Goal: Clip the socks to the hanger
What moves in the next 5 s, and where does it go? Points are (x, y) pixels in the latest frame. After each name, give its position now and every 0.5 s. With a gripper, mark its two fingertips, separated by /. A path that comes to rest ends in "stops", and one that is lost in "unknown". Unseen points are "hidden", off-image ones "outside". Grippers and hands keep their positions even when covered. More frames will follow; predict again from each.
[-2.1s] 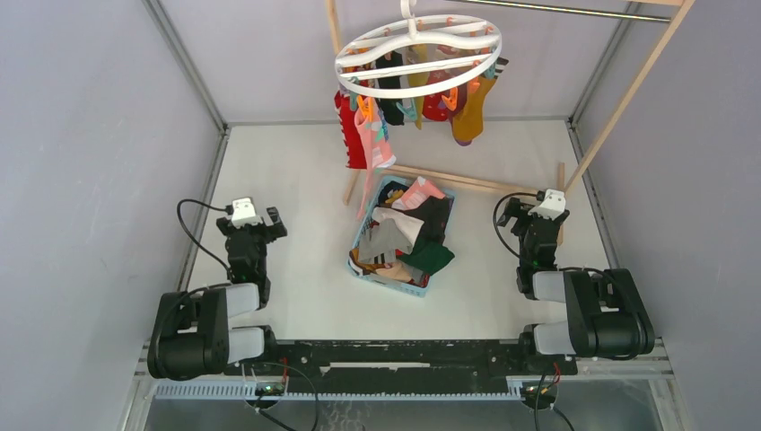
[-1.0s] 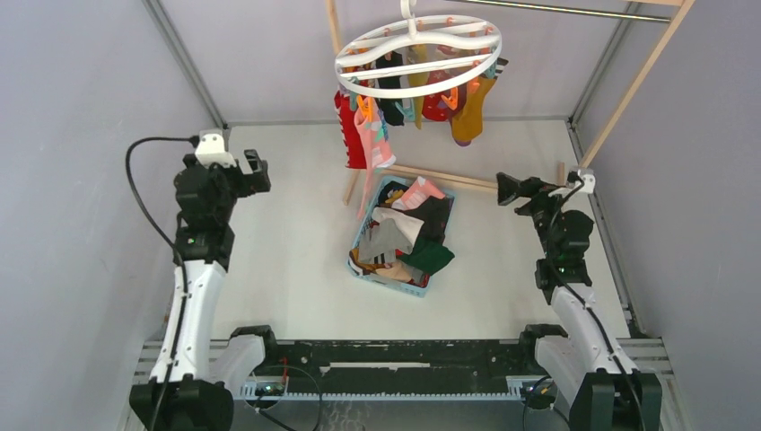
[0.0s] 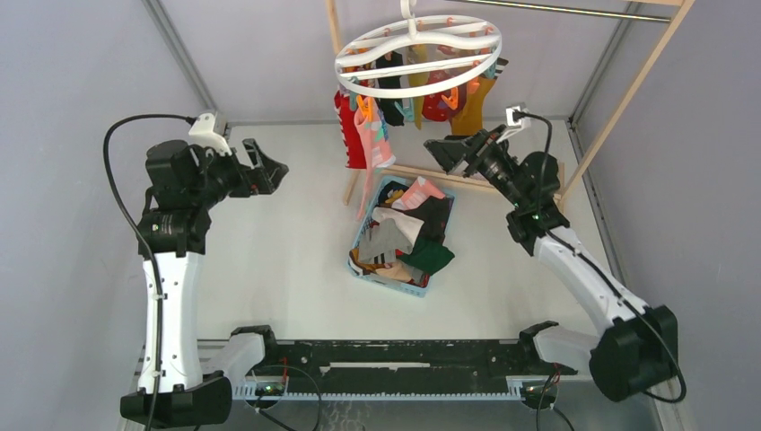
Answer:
robot's left gripper: (253, 168)/(285, 166) (262, 171)/(292, 171) (264, 175)/(293, 176) (263, 179)/(293, 180) (265, 162)/(296, 163) (317, 116)/(347, 125) (356, 105)/(378, 109) (369, 102)/(387, 104) (372, 102)/(382, 102) (374, 98)/(374, 98) (373, 104)/(373, 104)
robot's right gripper: (426, 142)/(444, 138) (405, 124)/(414, 120) (404, 115)/(406, 110) (402, 114)/(402, 112) (386, 114)/(388, 112) (375, 117)/(378, 116) (368, 118)/(371, 116) (367, 120)/(371, 118) (367, 120)/(370, 118) (367, 136)/(380, 130) (383, 204)/(405, 196)

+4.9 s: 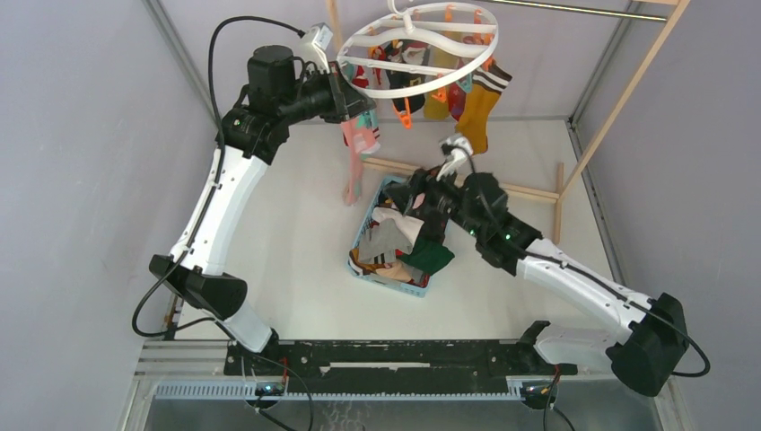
gray sock with black stripes: (384, 240) (382, 240) (383, 231) (389, 225) (410, 226) (435, 228) (435, 228) (428, 229) hidden hidden (426, 217)
robot's right gripper: (385, 189)/(407, 181) (391, 246)/(408, 243) (400, 228)/(400, 228) (413, 215)/(413, 215) (384, 208)/(384, 208) (450, 219)/(458, 219) (434, 231)/(458, 220) (414, 249)/(425, 221) (400, 236)/(401, 211) (400, 230)/(399, 221) (397, 208)/(397, 208)

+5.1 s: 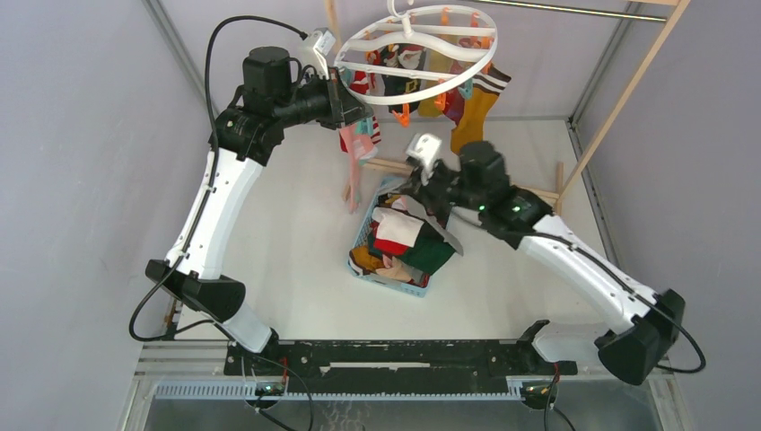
gray sock with black stripes: (426, 217) (406, 199) (397, 191) (387, 179) (374, 172) (375, 184) (377, 180) (376, 185) (376, 180) (376, 175) (374, 171)
robot's right gripper: (400, 188)/(400, 188) (385, 181)/(385, 181) (381, 170)/(381, 170) (377, 156)/(377, 156) (380, 148)/(380, 148) (380, 145)/(380, 145) (383, 145)/(383, 145) (382, 153)/(382, 153) (382, 146)/(382, 146) (382, 141)/(382, 141) (384, 137)/(384, 137)

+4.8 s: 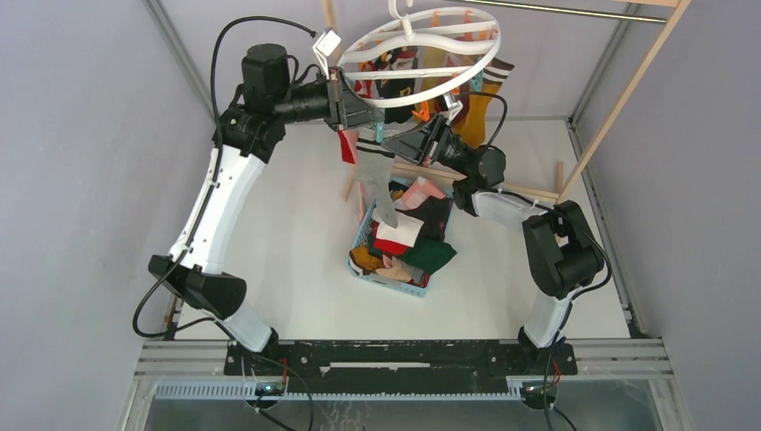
gray sock with black stripes: (376, 173) (370, 167) (372, 170) (370, 172) (367, 175) (365, 177) (363, 177) (379, 148) (387, 124) (377, 130) (367, 136)
robot's left gripper: (384, 117)/(384, 117) (378, 114)/(385, 117) (374, 135)/(386, 138) (373, 146)/(373, 146) (369, 146)/(369, 146) (365, 146)/(365, 146) (363, 145)/(363, 145) (351, 138)/(358, 141) (333, 136)/(353, 141) (349, 100)/(369, 102) (360, 103)/(376, 105)
robot's right gripper: (383, 139)/(383, 139) (385, 134)/(385, 134) (386, 132)/(384, 132) (405, 147)/(398, 145) (425, 127)/(430, 117) (421, 116)/(423, 107) (422, 110)/(420, 104) (416, 107)/(416, 107) (377, 112)/(377, 112) (369, 113)/(369, 113) (363, 111)/(363, 111)

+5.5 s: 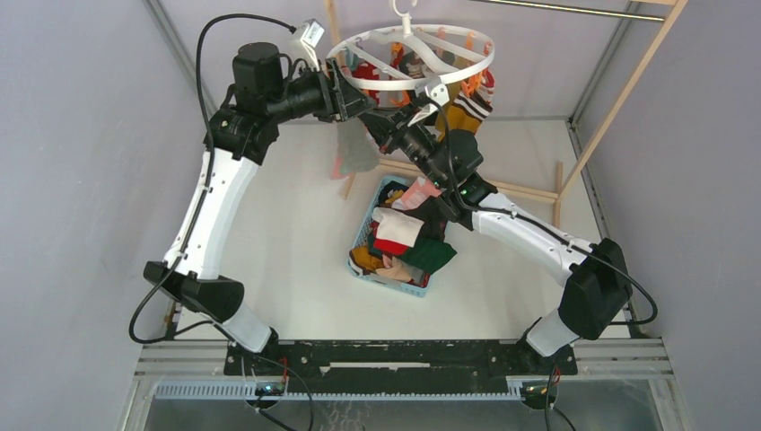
white sock: (397, 226) (397, 226) (397, 226) (397, 226) (397, 226) (393, 221) (387, 221) (380, 240) (393, 244) (403, 246) (402, 244)
red Christmas sock: (392, 243) (392, 243) (392, 243) (392, 243) (392, 243) (390, 238) (388, 238) (385, 256) (392, 259) stops
robot's right gripper: (361, 110)/(361, 110) (357, 121)/(371, 112) (400, 148)/(431, 130) (404, 209)/(423, 201) (408, 229)/(423, 232) (408, 219)/(408, 219) (396, 215)/(396, 215) (395, 233)/(395, 233) (420, 239)/(429, 242) (427, 234)/(439, 239) (427, 248)/(431, 249)

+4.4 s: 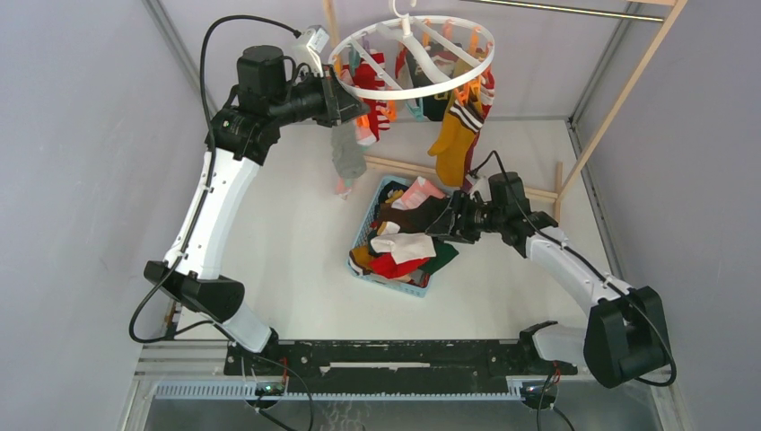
white sock: (403, 246) (402, 245) (401, 243) (400, 234) (404, 231) (392, 222) (394, 246) (397, 268) (404, 273) stops
robot's right gripper: (426, 232)/(438, 237) (427, 249)/(433, 251) (431, 242)/(431, 242) (427, 211)/(427, 211) (412, 198)/(412, 198) (393, 182)/(393, 182) (390, 213)/(390, 213) (433, 236)/(434, 236) (437, 227)/(465, 230) (438, 260)/(452, 272) (428, 260)/(436, 271)

